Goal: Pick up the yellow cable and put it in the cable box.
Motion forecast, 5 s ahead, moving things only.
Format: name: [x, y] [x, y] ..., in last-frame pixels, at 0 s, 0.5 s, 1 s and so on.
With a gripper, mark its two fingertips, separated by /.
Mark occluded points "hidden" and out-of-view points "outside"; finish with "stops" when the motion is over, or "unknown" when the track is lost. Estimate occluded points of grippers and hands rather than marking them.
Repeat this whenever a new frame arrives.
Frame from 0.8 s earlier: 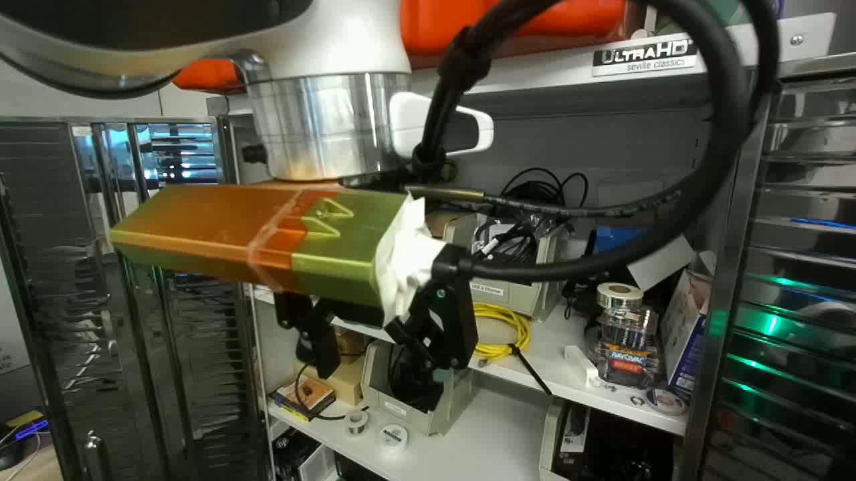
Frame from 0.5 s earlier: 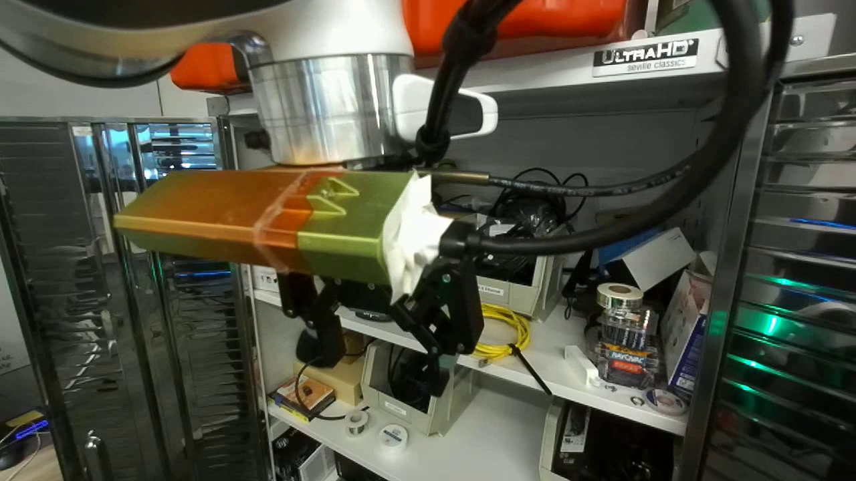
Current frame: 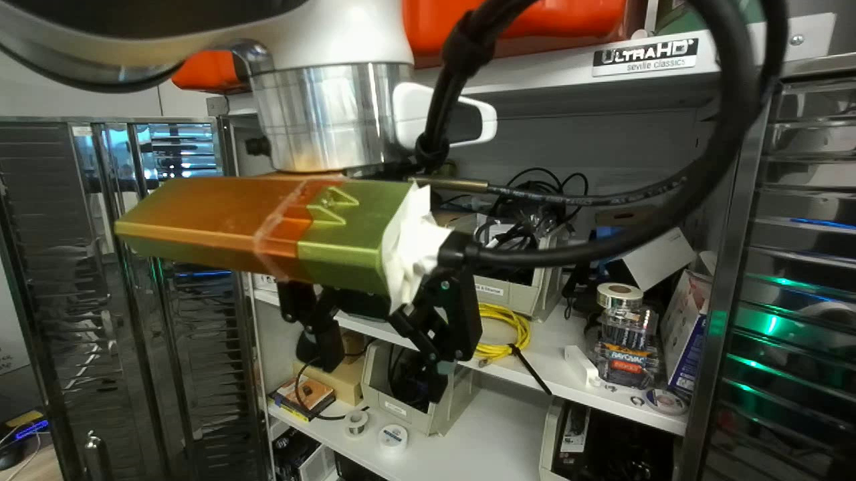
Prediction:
coiled yellow cable: [494, 333] [494, 333] [494, 333] hidden hidden hidden [491, 334] [485, 336] [477, 340] [474, 345] [479, 351]
gripper: [439, 395]/[341, 369] [465, 413]/[374, 390] [504, 422]/[432, 393] [523, 417]/[469, 379] [531, 390]/[487, 352] [529, 370]/[489, 336] [525, 374]/[488, 341] [519, 371]/[493, 350] [507, 364]/[499, 359] [514, 371]/[506, 367] [526, 370]/[518, 366]

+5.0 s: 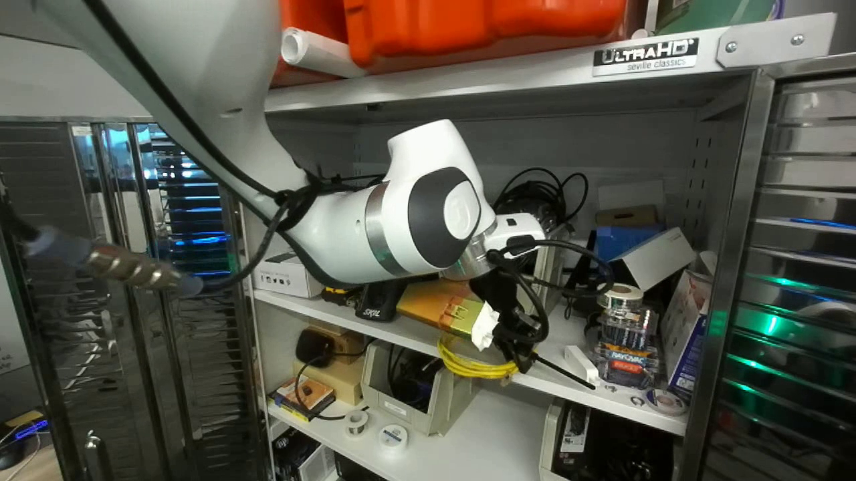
coiled yellow cable: [479, 351] [487, 320] [499, 274] [508, 229] [505, 224] [505, 221] [503, 228] [501, 235] [499, 239] stops
gripper: [526, 370]/[518, 366] [518, 330]/[509, 327] [531, 285]/[522, 282] [531, 247]/[523, 244] [533, 231]/[527, 229] [530, 236]/[524, 233] [533, 242]/[513, 233] [544, 234]/[508, 221] [522, 264]/[482, 250] [473, 294]/[429, 280] [414, 327]/[364, 310]

